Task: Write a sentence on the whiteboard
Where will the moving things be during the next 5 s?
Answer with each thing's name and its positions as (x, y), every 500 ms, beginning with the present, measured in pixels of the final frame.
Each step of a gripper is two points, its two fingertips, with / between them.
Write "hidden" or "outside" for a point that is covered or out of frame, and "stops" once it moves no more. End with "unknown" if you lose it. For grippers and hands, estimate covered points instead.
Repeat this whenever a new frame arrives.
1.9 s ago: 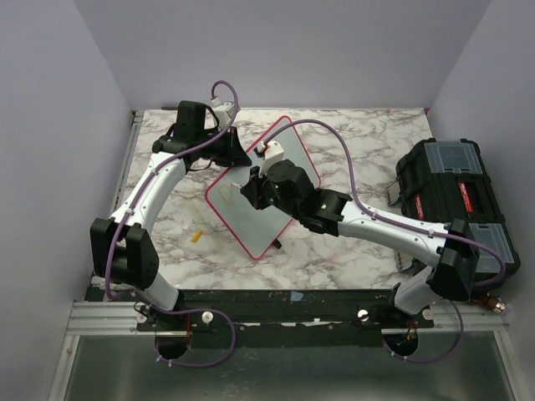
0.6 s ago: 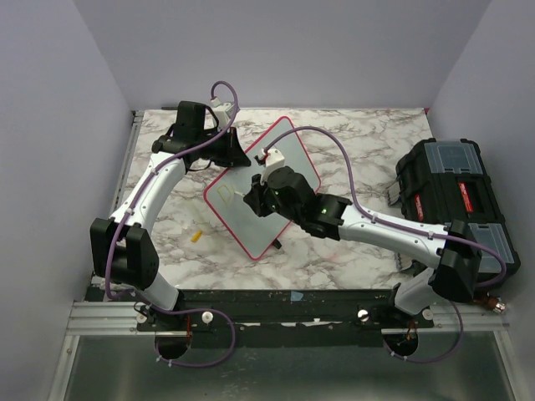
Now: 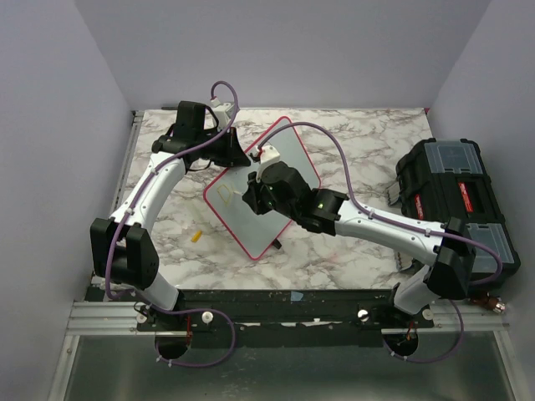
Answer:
red-framed whiteboard: (264, 187) (264, 187) (263, 187) (264, 187) (267, 187) (272, 186) (275, 186) stops
white marker: (247, 197) (247, 191) (247, 185) (257, 188) (267, 192) (273, 194) (274, 194) (271, 191) (268, 189) (270, 186) (271, 183)
robot's left gripper: (249, 161)/(250, 161) (249, 161)/(250, 161) (249, 161)/(250, 161) (252, 161)/(252, 161) (254, 161)/(254, 162) (263, 159)/(264, 159) (270, 159)/(271, 160) stops
robot's right gripper: (245, 195)/(247, 194) (244, 192)/(246, 191) (244, 183)/(247, 182) (251, 180)/(253, 180) (268, 196)/(270, 196) (273, 195)/(275, 195) (273, 196)/(275, 195) (268, 195)/(270, 194) (266, 187)/(268, 186) (270, 183)/(272, 183) (269, 180)/(271, 179)

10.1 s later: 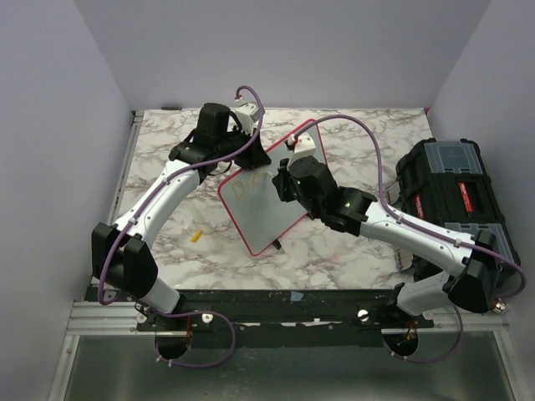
robot's right gripper: (276, 178)/(278, 177) (274, 174)/(276, 173) (279, 182)/(281, 182) (283, 180)/(285, 179) (284, 171)/(286, 171) (280, 171)/(283, 170) (282, 175)/(284, 174) (282, 176)/(285, 175) (280, 168)/(282, 168) (282, 167)/(284, 166) (285, 175)/(287, 174)

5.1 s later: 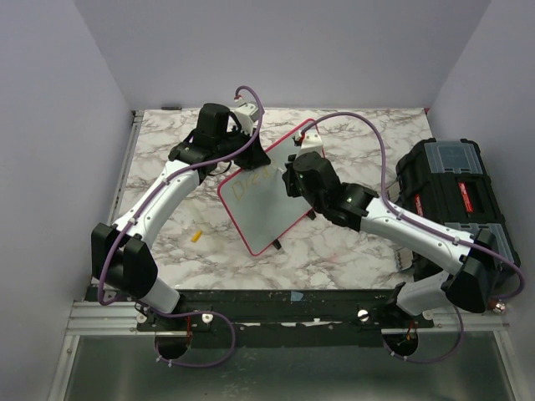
white marker: (288, 177) (286, 172) (284, 169) (285, 167) (289, 167) (293, 173) (296, 174) (299, 174) (301, 170) (302, 164) (299, 158)
robot's right gripper: (285, 175)/(287, 174) (283, 170)/(285, 169) (282, 166)/(284, 166) (284, 164)/(287, 163) (287, 164)/(289, 163) (290, 171)/(292, 171) (297, 166)/(299, 166) (297, 173)/(300, 172) (297, 173)/(300, 172) (300, 162)/(302, 161) (294, 159)/(296, 159)

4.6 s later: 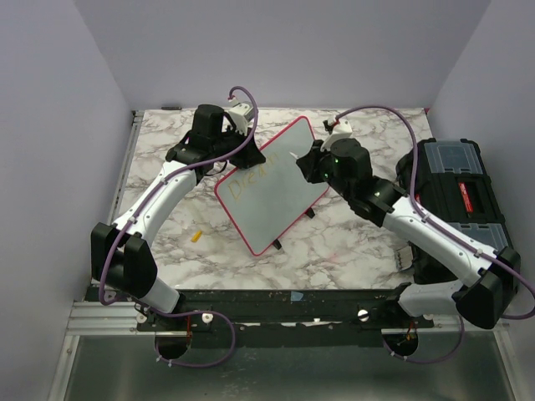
white marker: (301, 162) (299, 158) (296, 154) (294, 152) (292, 153) (293, 157) (296, 161) (297, 165) (297, 167) (297, 174) (293, 181)
robot's right gripper: (299, 160)/(302, 160) (293, 158)/(296, 158) (295, 150)/(297, 150) (291, 149)/(293, 149) (288, 152)/(290, 151) (289, 156)/(291, 156) (294, 158)/(296, 158) (292, 167)/(294, 166) (294, 166)/(296, 166) (294, 174)/(296, 174) (295, 174)/(296, 174)

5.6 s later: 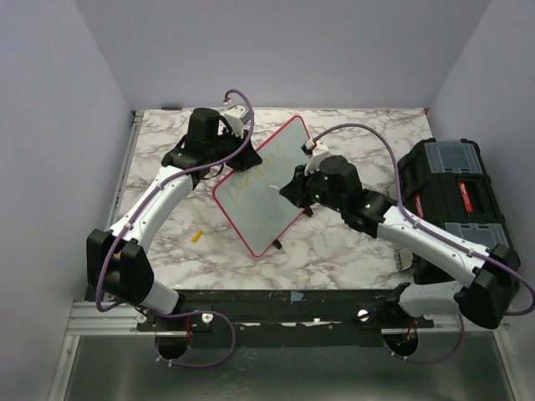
white marker: (284, 192) (266, 214) (256, 225) (254, 225) (256, 221) (258, 217) (256, 215) (253, 217) (259, 231) (260, 222) (261, 213)
robot's right gripper: (282, 190)/(284, 189) (265, 210)/(266, 209) (252, 227)/(254, 225) (251, 224)/(253, 223) (254, 219)/(256, 218) (257, 215)/(259, 214) (251, 211)/(253, 210) (250, 214)/(252, 212) (258, 228)/(259, 227) (256, 220)/(258, 219) (259, 211)/(261, 209)

